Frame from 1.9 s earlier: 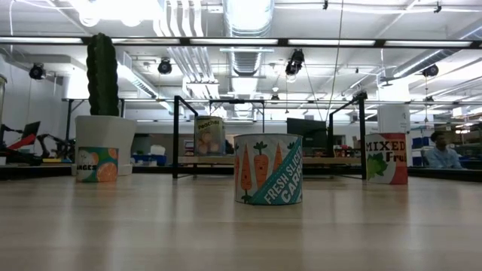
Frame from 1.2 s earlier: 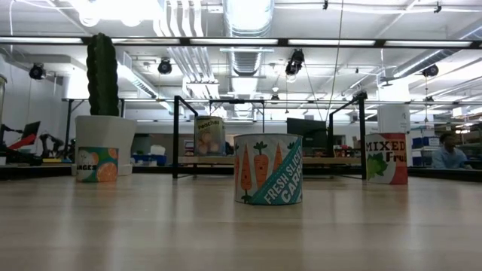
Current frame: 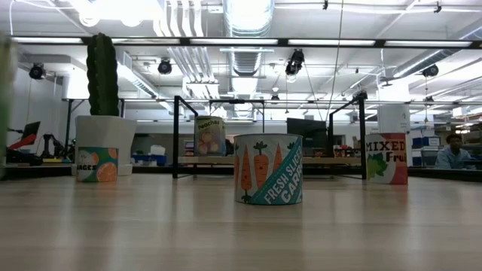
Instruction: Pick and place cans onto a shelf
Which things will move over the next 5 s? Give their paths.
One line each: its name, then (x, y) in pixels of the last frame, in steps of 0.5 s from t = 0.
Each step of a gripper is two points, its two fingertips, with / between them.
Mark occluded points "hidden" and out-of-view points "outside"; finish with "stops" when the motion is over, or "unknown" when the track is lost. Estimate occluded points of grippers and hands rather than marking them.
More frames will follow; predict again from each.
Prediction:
yellow oranges can: (0, 107) (180, 29) (206, 60) (232, 91) (258, 123) (259, 128) (259, 133) stops
robot's left gripper: outside (167, 5)/outside (232, 45)/(251, 29) (245, 89)/(264, 84) (249, 103)/(266, 102) (251, 106)/(268, 107) (268, 38)/(281, 44) outside outside outside outside
robot's right gripper: outside outside outside outside outside outside outside outside (320, 30)/(320, 30) (283, 66)/(283, 66) (276, 119)/(276, 119)

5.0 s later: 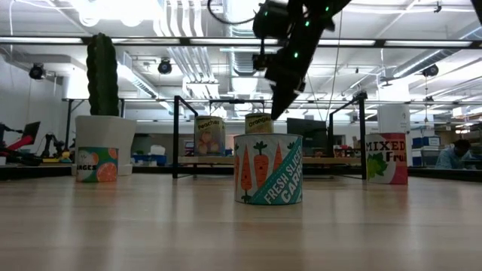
yellow oranges can: (259, 135) (251, 136) (251, 136) (247, 137) stops
robot's right gripper: (276, 119)/(276, 119) (267, 121)/(267, 121) (247, 97)/(247, 97) (247, 118)/(247, 118) (242, 122)/(242, 122) (242, 121)/(242, 121) (240, 108)/(240, 108) (228, 92)/(228, 92) (214, 106)/(214, 106) (214, 124)/(214, 124) (212, 127)/(212, 127)

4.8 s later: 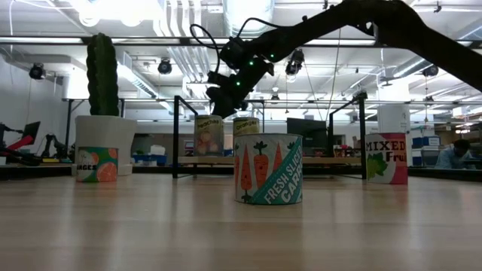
robot's left gripper: outside outside outside outside outside outside outside outside (166, 0)/outside outside/(2, 39) outside
robot's right gripper: (212, 126)/(212, 126) (210, 126)/(210, 126) (209, 126)/(209, 126) (210, 122)/(210, 122) (210, 99)/(210, 99) (232, 44)/(232, 44) (352, 82)/(352, 82) (407, 96)/(407, 96) (352, 77)/(352, 77) (295, 19)/(295, 19) (293, 20)/(293, 20)

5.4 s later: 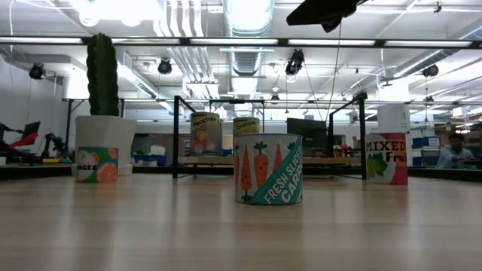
tomatoes can: hidden hidden hidden hidden hidden (39, 35) (215, 34) (255, 84) (258, 114) (256, 126) (255, 129)
robot's left gripper: outside outside outside outside outside (27, 14)/outside (201, 28)/(223, 12) (243, 75)/(263, 67) (251, 102)/(269, 102) (243, 112)/(261, 116) (246, 112)/(264, 115)
robot's right gripper: (293, 19)/(293, 19) (295, 24)/(295, 24) (295, 24)/(295, 24) (296, 26)/(296, 26) (296, 26)/(296, 26) (321, 30)/(321, 30) (339, 21)/(339, 21) (341, 22)/(341, 22) (343, 27)/(343, 27) stops

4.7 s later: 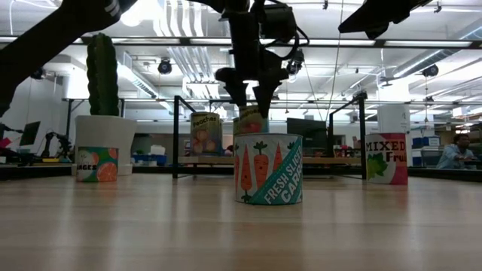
robot's left gripper: (246, 112)/(264, 115) (246, 112)/(264, 115) (246, 112)/(264, 115) (247, 112)/(266, 114) (247, 112)/(267, 114) (249, 113)/(269, 114) (248, 112)/(270, 113) (273, 40)/(289, 38) (241, 8)/outside outside outside
robot's right gripper: (343, 27)/(343, 27) (343, 27)/(343, 27) (343, 27)/(343, 27) (343, 27)/(343, 27) (345, 29)/(345, 29) (345, 29)/(345, 29) (345, 29)/(345, 29) (345, 29)/(345, 29) (338, 20)/(338, 20) (329, 39)/(329, 39) (308, 78)/(308, 78)

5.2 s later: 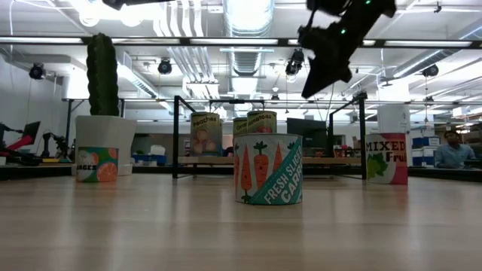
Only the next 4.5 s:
tomatoes can: (262, 134) (262, 134) (258, 134) (250, 134) (243, 134) (242, 134) (242, 134) (244, 134) stops
robot's right gripper: (306, 96)/(306, 96) (293, 115)/(293, 115) (278, 122)/(278, 122) (273, 119)/(273, 119) (265, 118)/(265, 118) (272, 105)/(273, 105) (235, 91)/(235, 91) (238, 111)/(238, 111) (244, 114)/(244, 114) (242, 107)/(242, 107)

